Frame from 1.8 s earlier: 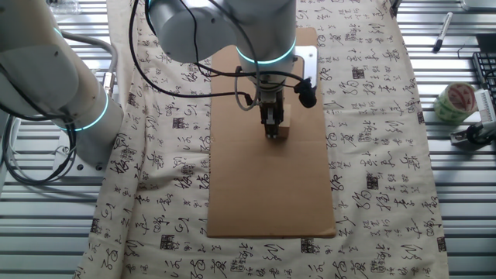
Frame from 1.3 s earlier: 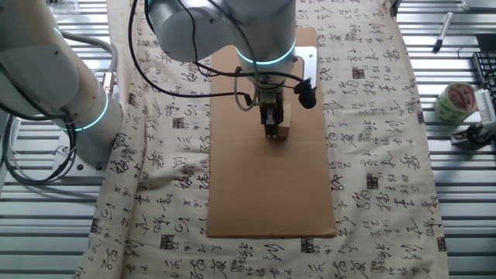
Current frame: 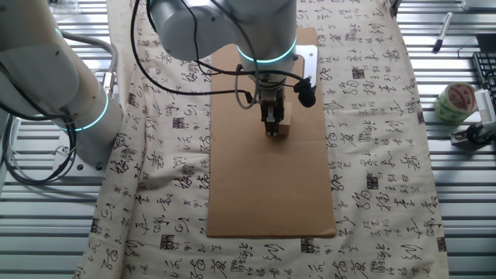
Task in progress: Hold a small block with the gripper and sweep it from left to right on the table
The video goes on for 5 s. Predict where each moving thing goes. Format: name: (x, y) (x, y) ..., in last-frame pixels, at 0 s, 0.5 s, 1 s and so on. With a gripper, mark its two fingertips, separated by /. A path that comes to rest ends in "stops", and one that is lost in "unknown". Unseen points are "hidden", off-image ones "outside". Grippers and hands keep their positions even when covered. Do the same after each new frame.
small wooden block: (278, 119) (278, 118) (278, 117) (278, 117) (278, 115) (277, 114) (277, 113) (277, 112) stops
gripper: (276, 111)/(274, 131) (276, 110)/(275, 130) (274, 108)/(274, 129) (275, 109)/(275, 129) (274, 107)/(274, 128) (275, 106)/(274, 126) (274, 106)/(274, 126) (274, 104)/(273, 124) (274, 103)/(273, 123) (275, 105)/(274, 125) (274, 100)/(273, 121)

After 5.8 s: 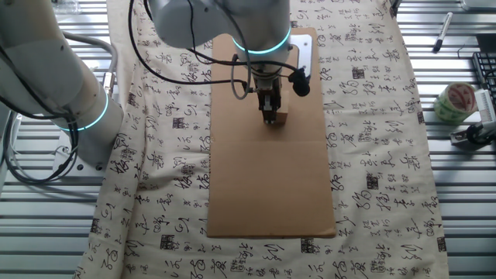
small wooden block: (276, 107) (287, 111) (301, 116) (316, 122) (330, 127) (344, 132) (358, 138) (367, 141) (356, 136) (345, 132) (334, 128)
gripper: (276, 98)/(274, 118) (278, 98)/(277, 118) (286, 99)/(285, 119) (298, 101)/(298, 121) (315, 106)/(316, 126) (336, 114)/(337, 134) (357, 125)/(359, 146) (375, 137)/(378, 160) (387, 148)/(391, 171) (394, 156)/(398, 180) (397, 159)/(401, 183)

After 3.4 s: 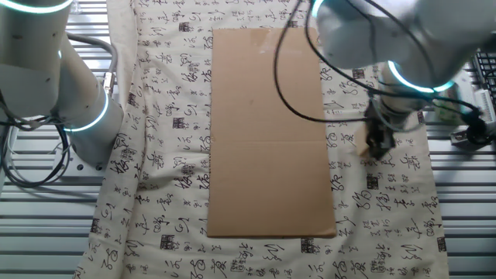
small wooden block: (370, 142) (358, 137) (347, 133) (336, 128) (325, 124) (313, 120) (302, 115) (293, 111) (280, 104) (273, 100) (273, 100)
gripper: (369, 133)/(371, 155) (383, 144)/(386, 167) (392, 153)/(396, 177) (396, 158)/(400, 182) (394, 157)/(398, 181) (353, 135)/(355, 158) (316, 114)/(315, 136) (280, 95)/(277, 116) (273, 90)/(270, 111) stops

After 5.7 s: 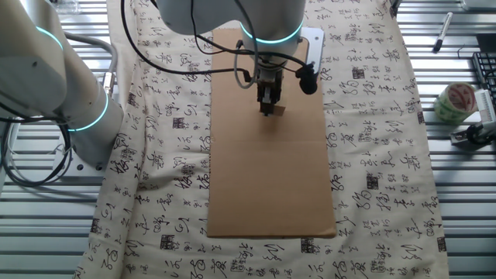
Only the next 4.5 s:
small wooden block: (274, 100) (274, 101) (273, 101) (272, 101) (270, 103) (267, 105) (264, 106) hidden hidden (260, 106)
gripper: (273, 90)/(269, 111) (272, 91)/(270, 112) (272, 90)/(269, 111) (270, 91)/(268, 112) (268, 92)/(266, 113) (266, 93)/(263, 114) (266, 91)/(262, 114) (267, 91)/(262, 113) (265, 91)/(260, 114) (259, 93)/(256, 115)

